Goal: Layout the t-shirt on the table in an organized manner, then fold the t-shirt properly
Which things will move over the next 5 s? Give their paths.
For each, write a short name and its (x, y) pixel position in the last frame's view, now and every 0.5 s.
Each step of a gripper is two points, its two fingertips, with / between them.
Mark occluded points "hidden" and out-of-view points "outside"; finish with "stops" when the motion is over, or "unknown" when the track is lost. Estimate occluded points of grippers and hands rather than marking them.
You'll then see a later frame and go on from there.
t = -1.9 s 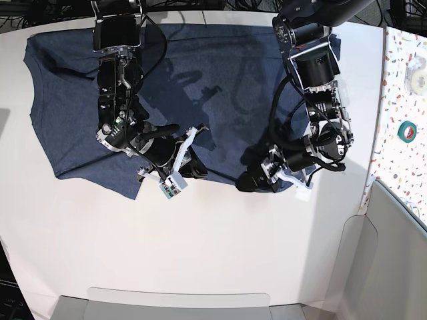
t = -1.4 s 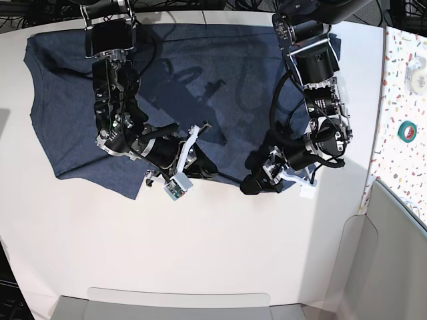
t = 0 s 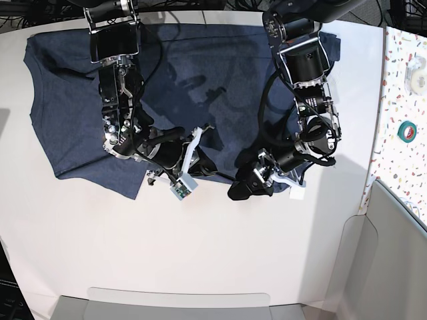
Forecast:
robot's left gripper: (235, 183)/(229, 198) (244, 195)/(237, 209) (245, 184)/(238, 197) (245, 184)/(239, 197) (243, 185)/(237, 197) (242, 190)/(233, 202) (258, 186)/(249, 196) (258, 189)/(248, 198) (258, 189)/(248, 198) (264, 189)/(254, 198) (273, 181)/(264, 192)
robot's right gripper: (212, 164)/(212, 164) (211, 162)/(211, 162) (219, 160)/(219, 160) (217, 160)/(217, 161) (215, 163)/(215, 164) (216, 163)/(216, 163) (215, 169)/(215, 169) (218, 172)/(218, 172) (213, 171)/(213, 171) (210, 171)/(210, 171) (210, 170)/(209, 170)

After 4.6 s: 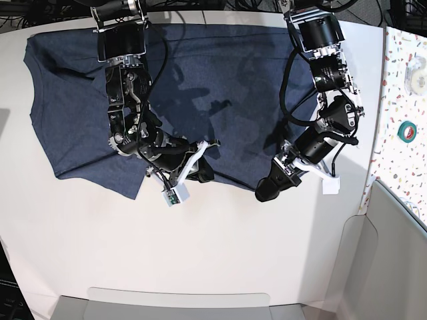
robot's left gripper: (267, 189)/(256, 198) (274, 179)/(265, 190) (270, 184)/(263, 189) (273, 184)/(273, 184) (280, 174)/(278, 175) (284, 168)/(282, 169) (285, 168)/(284, 169) stops
robot's right gripper: (210, 171)/(210, 171) (205, 170)/(205, 170) (164, 183)/(155, 184) (134, 202)/(114, 204) (108, 205)/(91, 202) (109, 186)/(91, 187) (112, 185)/(94, 194) (116, 193)/(98, 201) (121, 173)/(103, 182) (122, 170)/(105, 179) (124, 172)/(116, 176)

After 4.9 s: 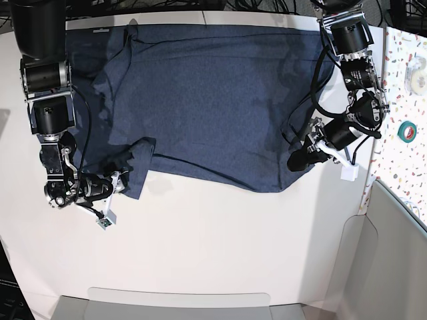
navy blue t-shirt: (177, 102) (178, 102) (178, 102) (177, 102) (177, 102) (177, 103) (178, 104) (180, 107) stops
robot's left gripper: (288, 169)/(286, 170) (288, 169)/(286, 170) (308, 182)/(306, 183) (316, 161)/(311, 167) (307, 169)/(301, 175) (305, 170)/(301, 173) (303, 178)/(303, 179) (307, 208)/(306, 208) (308, 203)/(307, 203) (313, 202)/(313, 202) (312, 202)/(312, 202)
robot's right gripper: (124, 170)/(109, 178) (125, 173)/(122, 175) (113, 173)/(110, 174) (109, 177)/(106, 178) (110, 184)/(107, 185) (109, 183)/(106, 185) (95, 191)/(92, 192) (91, 206)/(88, 206) (92, 205)/(88, 205) (72, 199)/(57, 190) (89, 202)/(75, 193)

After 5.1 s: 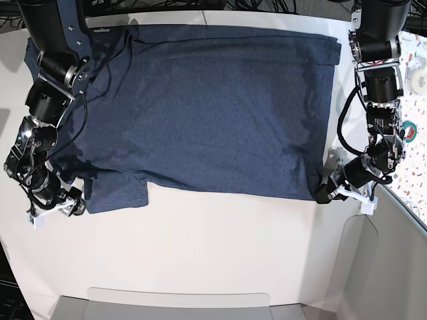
navy blue t-shirt: (182, 109) (182, 109) (182, 109) (182, 109) (182, 109) (182, 109) (183, 111) (184, 103) (184, 97) (183, 92) (183, 88)
robot's left gripper: (312, 202)/(312, 202) (312, 202)/(312, 202) (312, 202)/(312, 202) (312, 202)/(312, 202) (312, 202)/(312, 202) (312, 202)/(312, 202) (309, 207)/(309, 207) (314, 190)/(313, 190) (314, 163)/(313, 163) (316, 142)/(315, 142) (314, 128)/(314, 128)
robot's right gripper: (86, 208)/(72, 199) (108, 204)/(94, 195) (99, 205)/(85, 196) (96, 200)/(84, 188) (112, 199)/(99, 188) (111, 191)/(109, 190) (98, 202)/(97, 202) (85, 177)/(83, 177) (82, 141)/(80, 142) (84, 123)/(82, 123) (86, 116)/(85, 116)

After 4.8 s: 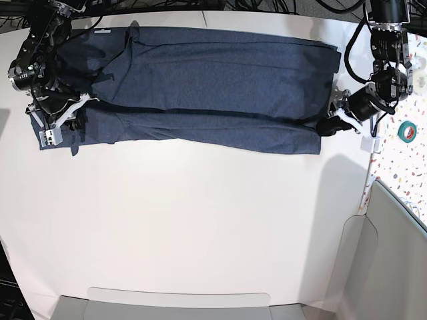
robot's left gripper: (315, 134)/(314, 134) (312, 119)/(312, 119) (315, 118)/(308, 119) (315, 118)/(308, 119) (315, 118)/(308, 119) (315, 118)/(308, 119) (319, 119)/(312, 121) stops
robot's right gripper: (84, 121)/(82, 122) (87, 114)/(86, 114) (93, 113)/(80, 114) (79, 123)/(64, 123) (90, 129)/(77, 128) (84, 133)/(83, 133) (101, 118)/(100, 118) (105, 87)/(104, 88) (104, 70)/(94, 77) (106, 91)/(91, 101) (83, 100)/(82, 99)

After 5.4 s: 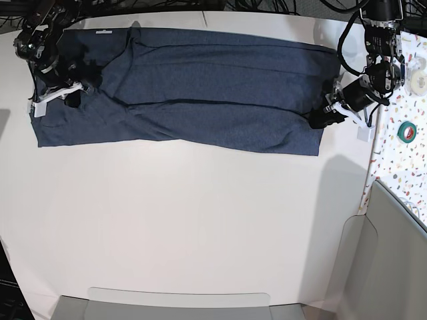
navy blue t-shirt: (183, 89) (184, 90) (184, 89) (184, 89) (184, 89) (184, 89) (184, 89) (185, 89) (185, 88) (189, 89) (195, 92)
robot's left gripper: (317, 119)/(311, 121) (317, 119)/(311, 121) (317, 119)/(311, 121) (317, 119)/(311, 121) (317, 119)/(311, 121) (317, 119)/(311, 121) (317, 119)/(311, 121) (317, 119)/(311, 121) (317, 119)/(311, 122) (325, 120)/(319, 123) (341, 114)/(334, 119)
robot's right gripper: (82, 98)/(81, 98) (100, 104)/(99, 104) (93, 105)/(93, 105) (110, 113)/(104, 113) (115, 115)/(101, 113) (115, 111)/(113, 110) (115, 107)/(114, 107) (158, 84)/(156, 85) (147, 84)/(143, 88) (123, 112)/(108, 117) (120, 117)/(106, 121)

